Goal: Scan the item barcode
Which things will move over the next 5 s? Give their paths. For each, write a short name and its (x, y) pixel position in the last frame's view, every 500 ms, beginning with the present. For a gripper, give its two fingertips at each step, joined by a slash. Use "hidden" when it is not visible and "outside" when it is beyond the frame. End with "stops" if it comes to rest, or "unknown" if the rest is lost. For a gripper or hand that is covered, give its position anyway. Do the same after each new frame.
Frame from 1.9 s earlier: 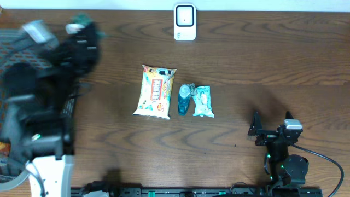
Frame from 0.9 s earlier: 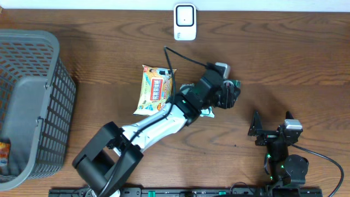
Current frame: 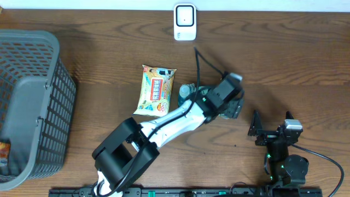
robot's left gripper: (222, 95)/(240, 104) (212, 54)/(234, 64) (58, 31)/(86, 22) (2, 103)/(15, 84) (3, 149)/(12, 124) outside/(4, 140) outside/(1, 141) outside outside outside/(1, 137) outside/(9, 138)

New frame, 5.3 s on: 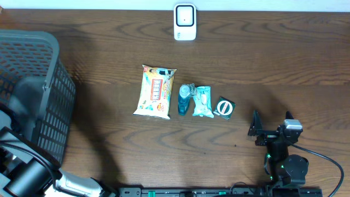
small orange packet: hidden hidden hidden hidden hidden (3, 150) hidden (14, 146) hidden hidden (191, 95)
grey plastic basket: (31, 107) (31, 107) (31, 107) (31, 107) (34, 106) (37, 106) stops
robot's left gripper: outside/(5, 142) (5, 145)/(5, 144) outside outside outside/(0, 158) (31, 131)/(36, 128) (11, 140)/(32, 123) (12, 144)/(19, 136) (17, 136)/(18, 135) (16, 70)/(17, 69) (154, 72)/(155, 72)

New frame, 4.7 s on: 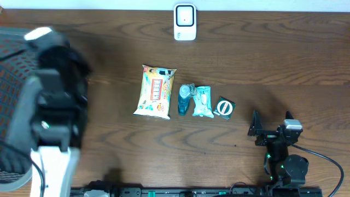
small orange packet: hidden (191, 95) (203, 129) (205, 132) stops
robot's left gripper: (64, 49)/(66, 49) (196, 102)/(197, 103) (210, 131)/(211, 131) (198, 83)/(226, 97) outside (27, 33)/(86, 32) (10, 78)/(72, 81) outside/(44, 189) outside outside outside

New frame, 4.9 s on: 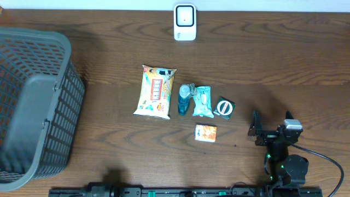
robot's left gripper: outside outside outside (30, 140)/(79, 145) (71, 111)/(107, 113) (101, 103)/(130, 111) (100, 111)/(126, 112) stops
robot's right gripper: (256, 111)/(285, 112) (256, 111)/(285, 112) (256, 111)/(285, 112) (256, 111)/(285, 112) (256, 111)/(285, 112) (256, 111)/(285, 112) (255, 110)/(279, 113) (237, 119)/(255, 114) (225, 131)/(238, 122) (220, 134)/(226, 135) (215, 138)/(223, 148)

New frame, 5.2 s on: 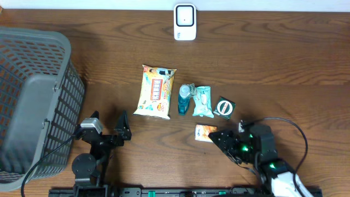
small orange packet: (206, 133) (199, 128) (199, 127) (193, 130) (192, 159) (200, 149) (210, 128) (210, 105) (204, 79) (195, 46) (186, 14)
robot's right gripper: (210, 136)/(220, 147) (202, 130)/(209, 138) (205, 134)/(205, 134) (202, 129)/(202, 129) (198, 155)/(198, 155) (210, 127)/(210, 127) (220, 129)/(220, 129) (213, 121)/(213, 121) (214, 80)/(214, 80) (194, 40)/(194, 40) (189, 23)/(189, 23)

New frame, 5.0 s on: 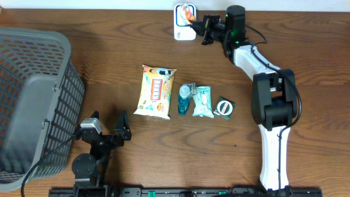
small orange packet: (186, 14) (183, 24) (177, 44) (177, 44) (177, 45) (188, 50) (206, 58) (220, 64) (221, 64) (222, 64) (223, 66)
robot's right gripper: (189, 23)/(189, 23) (187, 29)/(187, 29) (249, 9)/(256, 21) (184, 38)/(202, 48) (179, 39)/(192, 47) (186, 45)/(186, 45) (214, 60)/(214, 60) (246, 53)/(254, 58) (223, 68)/(237, 74) (226, 67)/(226, 67) (227, 65)/(241, 70)

